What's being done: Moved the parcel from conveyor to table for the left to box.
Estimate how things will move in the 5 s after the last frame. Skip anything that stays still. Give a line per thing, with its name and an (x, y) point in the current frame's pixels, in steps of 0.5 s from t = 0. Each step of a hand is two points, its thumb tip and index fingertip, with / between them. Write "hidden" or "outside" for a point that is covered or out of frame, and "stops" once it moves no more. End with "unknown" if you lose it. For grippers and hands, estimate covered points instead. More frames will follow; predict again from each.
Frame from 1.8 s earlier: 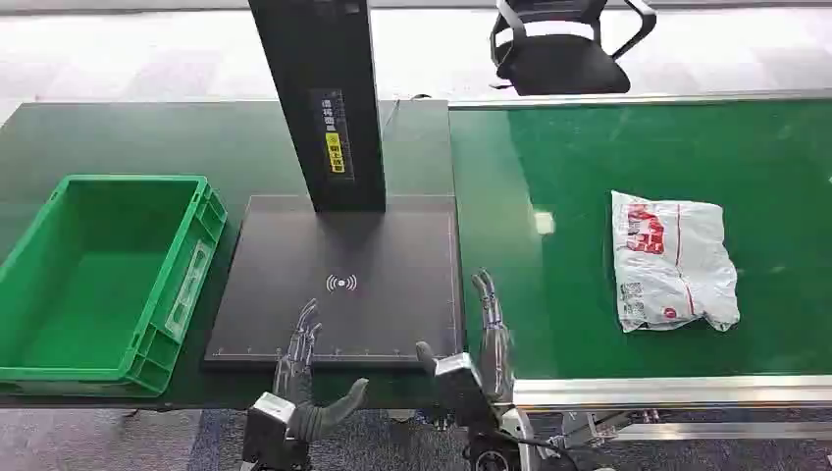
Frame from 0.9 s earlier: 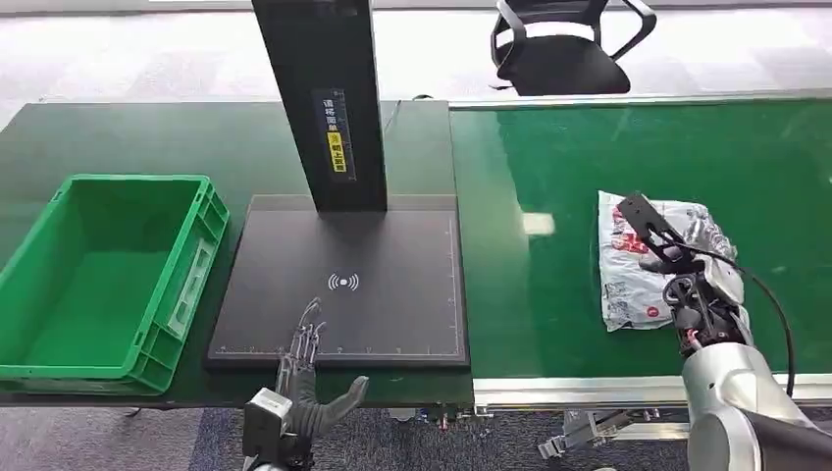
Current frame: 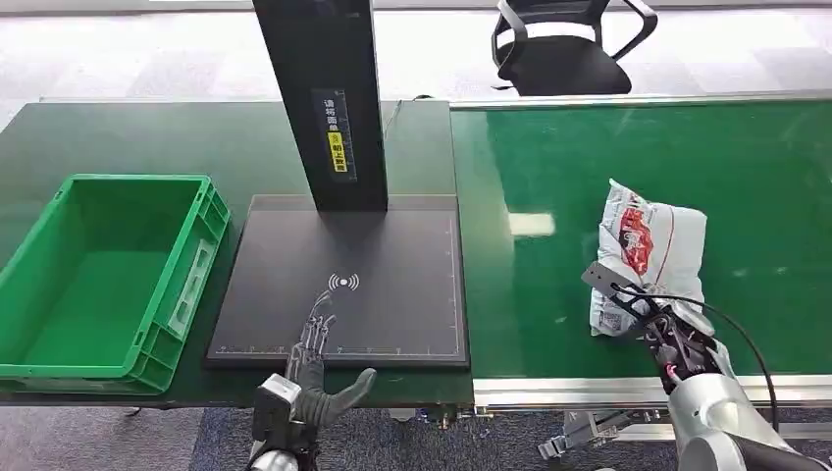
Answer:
white plastic parcel with red print: (651, 263) (648, 264) (643, 257) (636, 238) (626, 219) (545, 193) (396, 181) (348, 217) (341, 234) (313, 252) (295, 263)
left robot hand: (372, 371)/(330, 291) (374, 370)/(333, 291) (375, 369)/(335, 292) (374, 369)/(332, 292) (370, 367)/(325, 293) (369, 366)/(325, 293) (375, 370)/(332, 298) (377, 369)/(333, 294) (372, 367)/(324, 294) (278, 349)/(162, 292) (292, 332)/(191, 274)
right robot hand: (619, 307)/(654, 286) (618, 309)/(654, 289) (617, 294)/(652, 274) (614, 255)/(648, 231) (638, 201)/(674, 174) (553, 162)/(591, 127) (419, 125)/(434, 87) (341, 159)/(339, 127) (342, 200)/(365, 161) (404, 243)/(429, 202) (451, 272)/(476, 232)

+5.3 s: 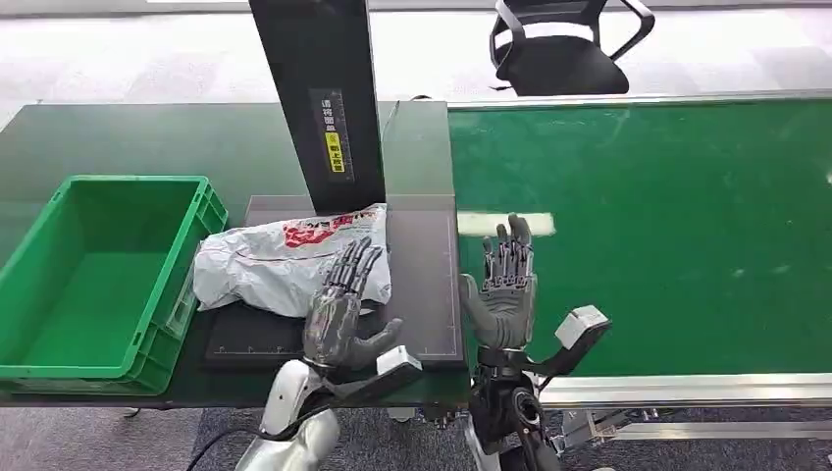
white plastic parcel with red print: (294, 263) (294, 263) (292, 263) (290, 263) (286, 266) (254, 255) (105, 181) (72, 143) (87, 148) (99, 177) (124, 208)
white plastic parcel with red print: hidden hidden hidden hidden hidden (830, 230) (828, 239) (826, 246) (823, 252) (821, 258) (818, 263)
left robot hand: (397, 323)/(380, 250) (404, 311)/(411, 230) (385, 304)/(381, 236) (367, 299)/(356, 245) (348, 298)/(344, 262) (287, 285)/(282, 248) (113, 239)/(69, 218) (73, 158)/(16, 157) (97, 133)/(35, 106) (113, 138)/(41, 95) (130, 165)/(32, 120)
right robot hand: (465, 277)/(487, 239) (469, 285)/(487, 248) (474, 294)/(490, 259) (478, 300)/(491, 267) (476, 298)/(489, 269) (475, 299)/(489, 271) (477, 300)/(491, 273) (484, 305)/(497, 277) (492, 308)/(504, 281) (500, 310)/(510, 284) (506, 313)/(516, 288)

